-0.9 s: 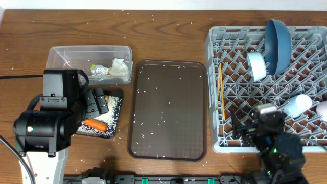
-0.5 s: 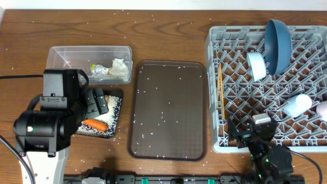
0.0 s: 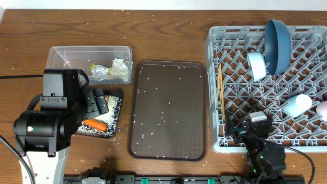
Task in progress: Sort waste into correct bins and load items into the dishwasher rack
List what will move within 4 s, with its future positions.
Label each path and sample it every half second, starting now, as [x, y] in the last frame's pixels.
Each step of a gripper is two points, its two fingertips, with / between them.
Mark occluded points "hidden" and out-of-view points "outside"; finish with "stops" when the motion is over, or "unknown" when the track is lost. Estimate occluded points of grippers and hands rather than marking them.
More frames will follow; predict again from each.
robot's left gripper: [65, 113]/[97, 107] [65, 113]/[97, 107] [65, 113]/[97, 107] [61, 90]/[94, 84] [74, 102]/[104, 98] [85, 108]/[112, 104] [92, 112]/[116, 109] stops

